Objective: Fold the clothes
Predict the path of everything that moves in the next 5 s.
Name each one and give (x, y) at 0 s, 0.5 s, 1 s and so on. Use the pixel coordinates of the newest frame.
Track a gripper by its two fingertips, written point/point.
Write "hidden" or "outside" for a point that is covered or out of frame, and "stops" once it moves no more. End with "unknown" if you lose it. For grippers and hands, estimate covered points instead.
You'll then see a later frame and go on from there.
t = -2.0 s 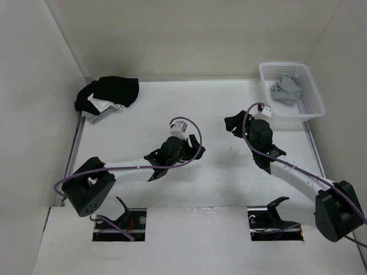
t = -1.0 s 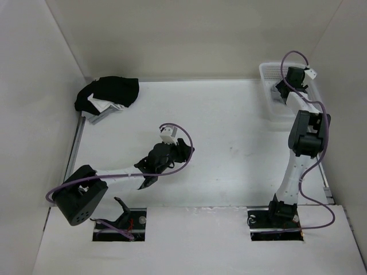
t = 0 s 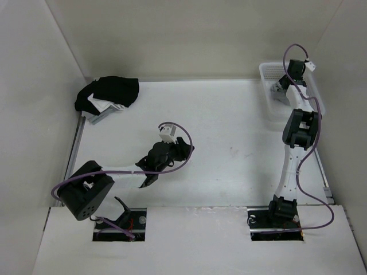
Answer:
grey tank top: (286, 90) (282, 74) (222, 115) (194, 142) (196, 142) (196, 141) (196, 140) (191, 140) (226, 151) (222, 144) (209, 139)
robot's left gripper: (186, 146)/(194, 146) (186, 145)/(193, 146) (156, 128)/(164, 125) (145, 138)/(152, 134) (184, 163)/(191, 164) (186, 165)/(194, 165) (190, 162)/(192, 162) (177, 143)/(179, 143) (128, 112)/(129, 112) (150, 111)/(151, 111) (178, 159)/(185, 160)
robot's right gripper: (286, 83)/(286, 83) (293, 55)/(293, 55) (266, 30)/(266, 30) (205, 113)/(206, 113) (215, 135)/(217, 136) (204, 158)/(213, 160) (200, 169)/(206, 169) (212, 135)/(212, 135) (265, 93)/(265, 93) (230, 77)/(230, 77) (199, 54)/(205, 56)

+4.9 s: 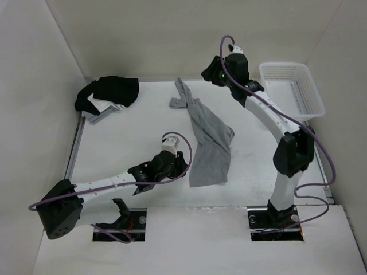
grey tank top: (209, 139) (209, 139) (209, 139) (209, 139) (209, 139) (189, 135) (188, 136) (187, 153) (189, 150) (183, 149) (181, 149)
robot's left gripper: (181, 165)/(188, 166) (187, 185)/(192, 186) (189, 182)/(195, 182) (186, 181)/(192, 181) (192, 182)/(194, 182) (159, 134)/(160, 134) (149, 139)/(150, 138) (129, 120)/(130, 120) (132, 130)/(133, 129) (135, 143)/(136, 142) (139, 150)/(141, 150)
robot's right gripper: (202, 73)/(209, 76) (211, 100)/(218, 101) (213, 111)/(219, 112) (214, 116)/(220, 118) (214, 116)/(220, 117) (218, 135)/(226, 138) (218, 145)/(218, 145) (220, 133)/(220, 133) (216, 137)/(216, 137) (207, 118)/(212, 119) (202, 159)/(206, 160)

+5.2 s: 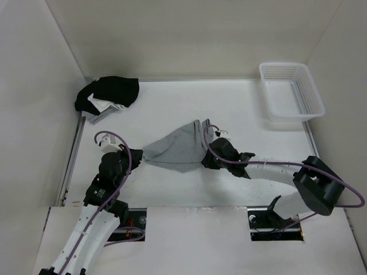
grey tank top: (181, 149) (181, 149) (181, 149) (183, 147) (179, 138) (174, 125) (182, 96) (166, 47) (170, 123) (169, 156) (169, 150)
robot's left gripper: (140, 151)/(141, 150) (141, 151)/(142, 150) (141, 151)/(142, 150) (139, 142)/(140, 141) (88, 106)/(89, 106) (109, 81)/(110, 80) (101, 36)/(102, 35) (95, 55)/(96, 54) (114, 138)/(115, 137) (110, 167)/(111, 165) (118, 133)/(119, 132)
robot's right gripper: (202, 162)/(204, 162) (200, 161)/(203, 161) (200, 159)/(201, 159) (208, 141)/(208, 141) (287, 95)/(287, 95) (244, 58)/(244, 58) (233, 12)/(233, 12) (237, 44)/(237, 44) (223, 158)/(223, 158) (216, 183)/(216, 183) (214, 117)/(214, 117)

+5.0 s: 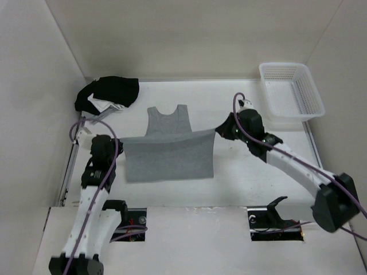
grey tank top: (169, 150) (174, 130) stops
robot's left gripper: (116, 140)/(117, 139) (123, 110)/(125, 108) (141, 129)/(145, 126) (136, 166)/(140, 160) (134, 166)/(137, 160) (137, 163)/(139, 160) (134, 160)/(135, 159) (132, 161)/(136, 156) (136, 165)/(140, 159) (138, 162)/(139, 159) (138, 156)/(138, 155)
robot's right gripper: (216, 129)/(216, 129) (206, 92)/(207, 92) (214, 124)/(214, 124) (217, 145)/(221, 147) (216, 143)/(221, 146) (216, 144)/(221, 146) (214, 143)/(219, 146) (212, 144)/(218, 147) (212, 144)/(218, 147) (213, 145)/(218, 147) (214, 146)/(217, 148)

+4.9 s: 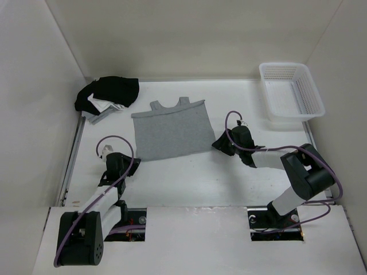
grey tank top: (173, 131) (173, 131) (174, 146) (176, 169) (187, 165) (188, 145) (186, 136) (188, 147) stops
robot's left gripper: (138, 160)/(139, 159) (137, 154)/(137, 153) (135, 138)/(135, 137) (108, 132)/(109, 132) (138, 133)/(139, 132) (141, 107)/(142, 106) (141, 138)/(142, 137) (139, 154)/(140, 152) (162, 157)/(165, 155) (158, 145)/(161, 143) (156, 143)/(159, 141)
robot's right gripper: (213, 145)/(218, 147) (216, 148)/(216, 148) (222, 144)/(222, 144) (250, 147)/(250, 147) (241, 130)/(241, 130) (229, 103)/(229, 103) (231, 135)/(231, 135) (230, 157)/(232, 158) (229, 148)/(235, 152) (225, 149)/(228, 150) (226, 150)/(226, 150)

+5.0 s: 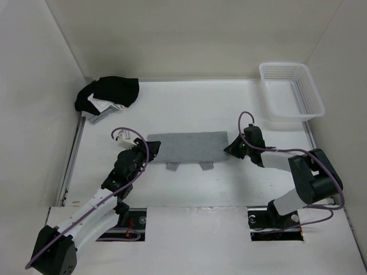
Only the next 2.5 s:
grey tank top: (188, 148) (201, 149) (192, 148) (186, 151) stops
robot's left gripper: (156, 143)/(159, 141) (157, 145)/(160, 144) (157, 148)/(160, 147) (150, 147)/(153, 145) (160, 153)/(165, 151) (143, 161)/(151, 157)
robot's right gripper: (225, 150)/(225, 150) (233, 140)/(233, 140) (195, 134)/(195, 134) (167, 146)/(175, 146) (219, 151)/(219, 151) (234, 145)/(245, 150)

